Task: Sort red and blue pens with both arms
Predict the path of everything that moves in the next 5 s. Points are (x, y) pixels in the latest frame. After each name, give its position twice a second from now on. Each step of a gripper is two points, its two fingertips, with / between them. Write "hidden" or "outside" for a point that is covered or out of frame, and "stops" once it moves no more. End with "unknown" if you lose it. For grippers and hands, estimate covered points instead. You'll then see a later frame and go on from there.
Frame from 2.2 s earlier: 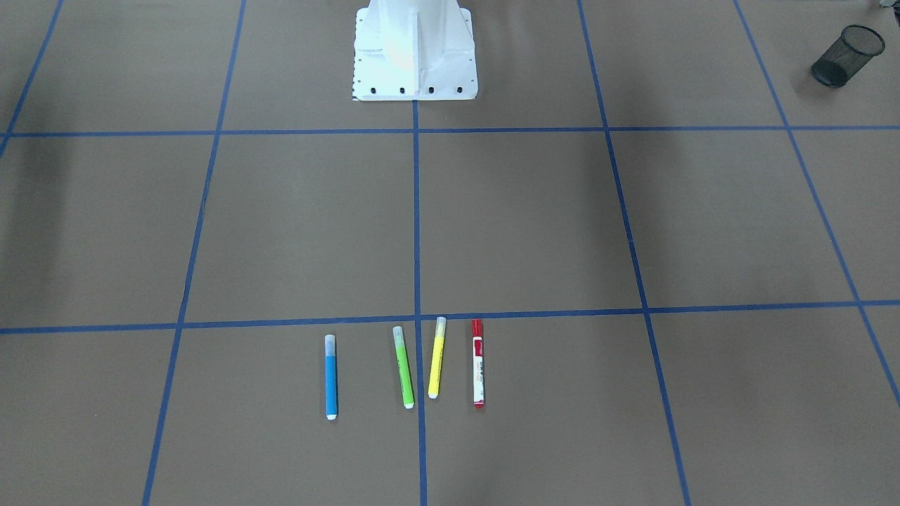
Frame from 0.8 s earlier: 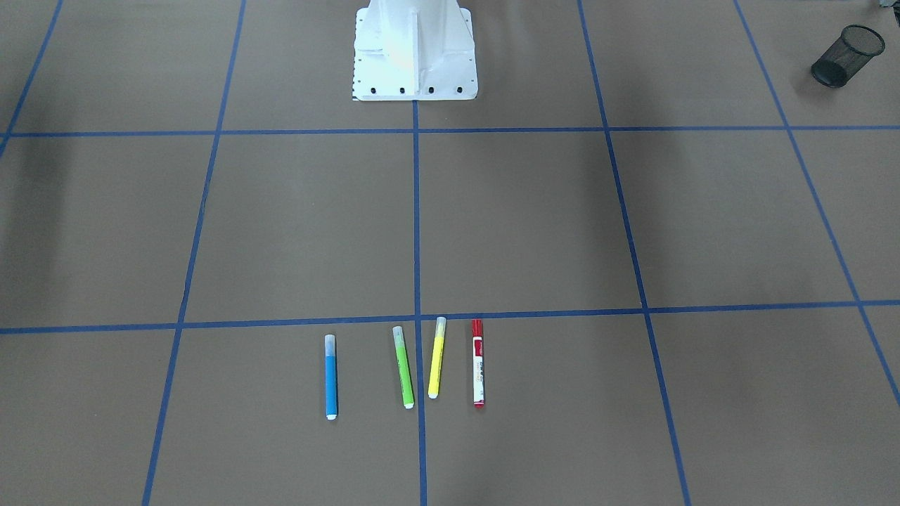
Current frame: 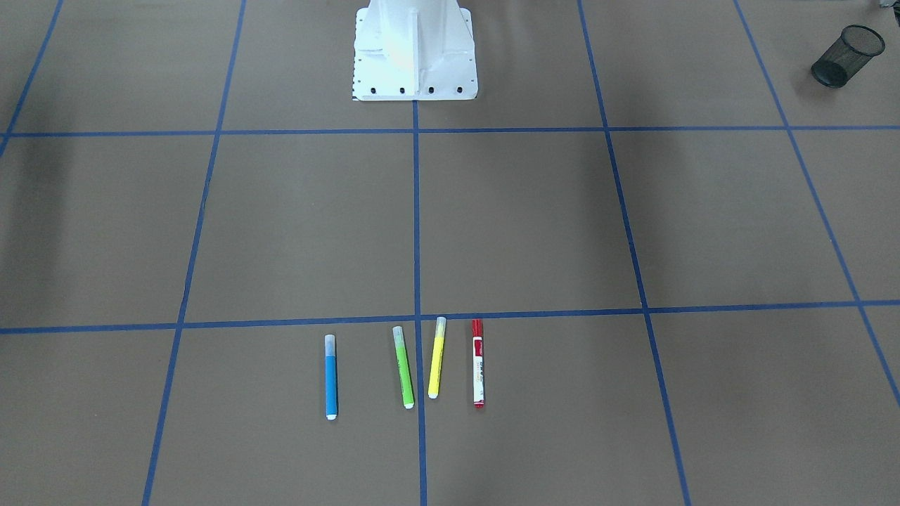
robot's left gripper: outside outside outside (884, 232)/(822, 232) (700, 288)/(641, 287) (582, 330)/(526, 331) (521, 339)/(469, 339) (501, 343)/(457, 341) (495, 343)/(458, 342) (486, 342)/(460, 341) (483, 341)/(464, 341)
robot's right gripper: outside outside outside outside outside outside outside outside (45, 279)/outside (62, 283)/outside (67, 284)/(1, 287)

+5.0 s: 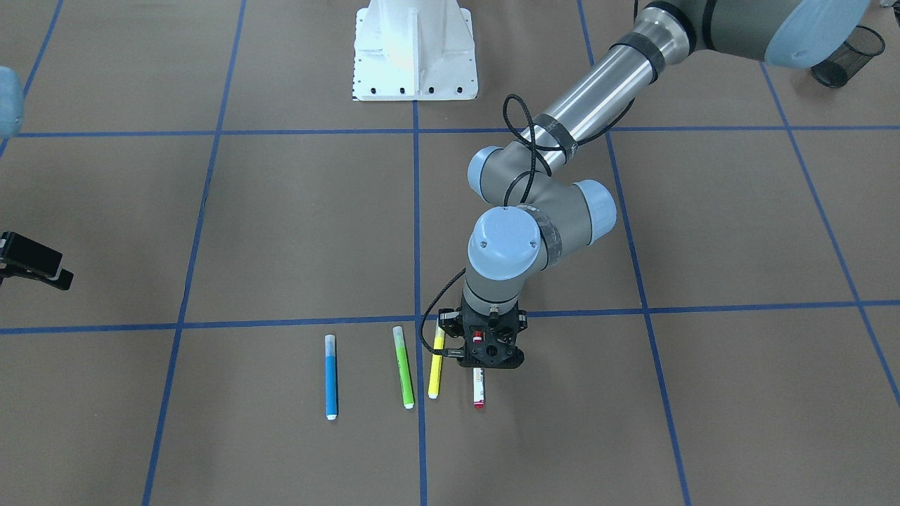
red and white marker: (478, 364) (499, 371) (531, 375) (658, 358) (785, 342) (896, 327) hidden hidden hidden hidden hidden
robot's left gripper: (483, 341)/(464, 341) (480, 342)/(470, 342) (521, 349)/(511, 350) (648, 347)/(639, 350) (802, 329)/(793, 333) (878, 302)/(869, 307) (896, 295)/(888, 300) outside/(896, 294) stops
robot's right gripper: (67, 284)/(1, 287) (68, 284)/(2, 287) (84, 303)/(17, 307) (146, 346)/(80, 349) (254, 364)/(195, 363) (314, 351)/(261, 351) (339, 349)/(289, 352) (337, 349)/(294, 355) (341, 351)/(301, 358) (335, 352)/(311, 356) (329, 354)/(320, 356)

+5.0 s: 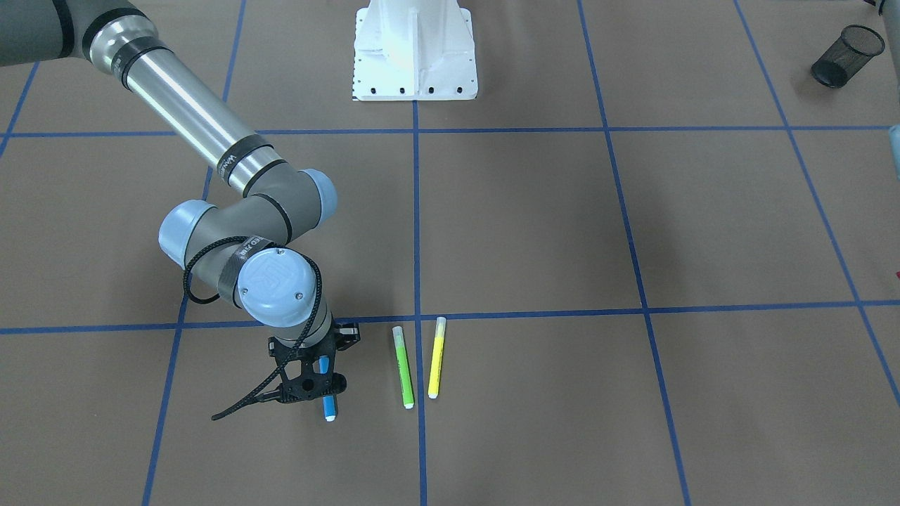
blue pen: (326, 378) (276, 386) (198, 395) (111, 402) hidden hidden hidden hidden hidden hidden hidden
robot's left gripper: outside/(897, 291) outside outside outside outside outside outside outside outside outside (858, 3)/(855, 7)
robot's right gripper: (330, 354)/(320, 356) (304, 355)/(294, 357) (209, 364)/(197, 366) (88, 364)/(74, 368) (5, 346)/outside outside outside outside outside outside outside

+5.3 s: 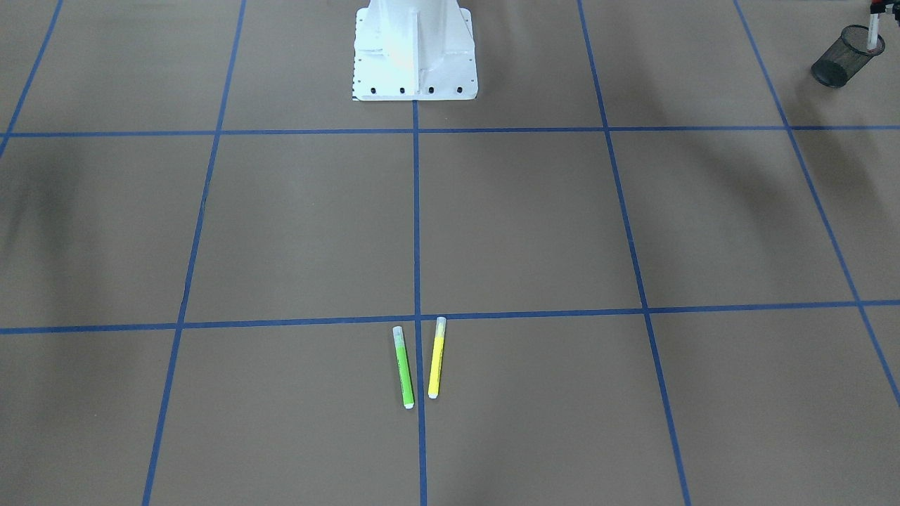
red and white marker: (875, 20) (861, 35) (848, 48) stops
robot's left gripper: (857, 4)/(854, 9) outside/(856, 17) outside/(888, 35) outside outside outside outside outside stops

